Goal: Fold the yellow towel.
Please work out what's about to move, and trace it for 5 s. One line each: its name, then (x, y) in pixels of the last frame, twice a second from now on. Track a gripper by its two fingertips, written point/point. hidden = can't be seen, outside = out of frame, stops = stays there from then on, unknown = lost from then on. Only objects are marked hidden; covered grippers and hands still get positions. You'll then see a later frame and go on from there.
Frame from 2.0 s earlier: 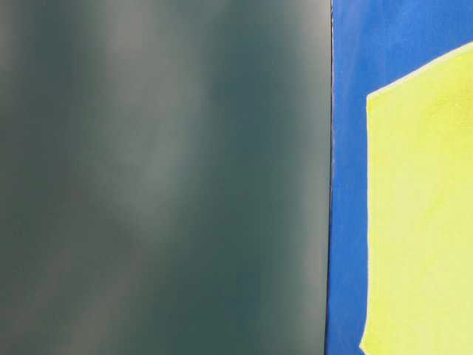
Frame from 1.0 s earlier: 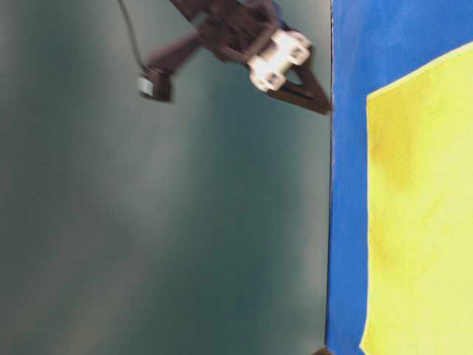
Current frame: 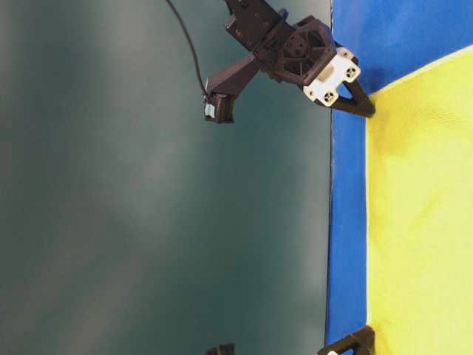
yellow towel: (422, 211) (404, 215) (419, 208) (434, 200) (446, 194) (446, 196) (446, 198) (446, 200) (446, 203) (441, 204) (415, 198)
right gripper: (373, 115)/(371, 114) (338, 113)/(336, 112) (375, 98)/(373, 97) (413, 83)/(410, 82) (443, 71)/(439, 71) (437, 77)/(430, 78) (430, 83)/(421, 85) (433, 87)/(422, 89) (441, 88)/(431, 89) (422, 88)/(419, 88) (356, 86)/(353, 85)
left gripper: (372, 328)/(369, 327) (329, 333)/(325, 331) outside outside outside outside outside outside outside outside outside

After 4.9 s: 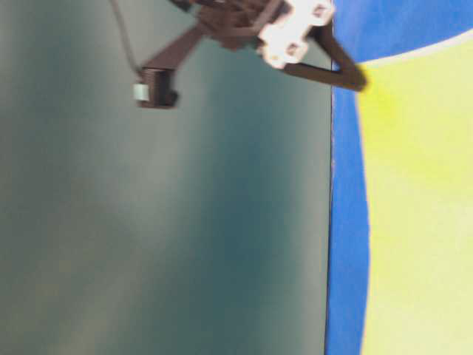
yellow towel: (420, 198) (387, 199) (352, 207) (360, 139) (370, 83) (377, 38) (388, 25) (408, 63) (419, 92) (417, 107) (420, 124)
right gripper: (364, 87)/(361, 87) (308, 80)/(305, 79) (259, 103)/(256, 101) (240, 135)/(238, 133) outside outside outside outside (306, 149)/(303, 148) (309, 145)/(304, 146) (272, 119)/(267, 118)
left gripper: outside outside (279, 298)/(271, 294) (269, 147)/(259, 143) outside outside outside outside (472, 116)/(470, 111) (463, 161)/(451, 149) (383, 290)/(344, 258)

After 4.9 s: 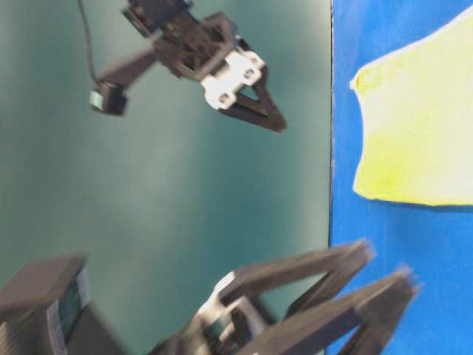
yellow towel: (420, 124) (420, 124) (420, 124) (420, 124) (420, 124) (421, 124) (422, 124) (419, 127) (412, 136) (394, 134) (393, 131)
right gripper: (285, 130)/(280, 129) (202, 57)/(198, 57) outside outside (268, 24)/(264, 25) (308, 50)/(303, 51) (347, 76)/(342, 77) (366, 93)/(361, 94) (352, 97)/(349, 97) (312, 96)/(309, 95) (319, 82)/(316, 81)
left gripper: (414, 278)/(369, 247) (221, 351)/(212, 318) outside outside (246, 330)/(242, 328) (294, 273)/(289, 270) (341, 215)/(337, 213) (363, 180)/(359, 178) (344, 183)/(340, 180) (307, 183)/(303, 181) (313, 189)/(308, 186)

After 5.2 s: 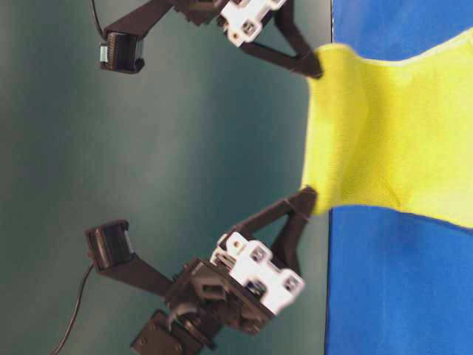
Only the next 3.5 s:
yellow towel: (393, 130) (430, 127) (430, 130) (431, 136) stops
right gripper: (321, 76)/(319, 75) (400, 59)/(397, 59) (421, 65)/(417, 65) (415, 45)/(403, 49) (375, 35)/(361, 41) outside outside outside
left gripper: (315, 191)/(310, 188) (416, 194)/(410, 190) (434, 205)/(426, 200) (439, 231)/(410, 223) (329, 278)/(305, 260) (229, 342)/(217, 311) outside outside

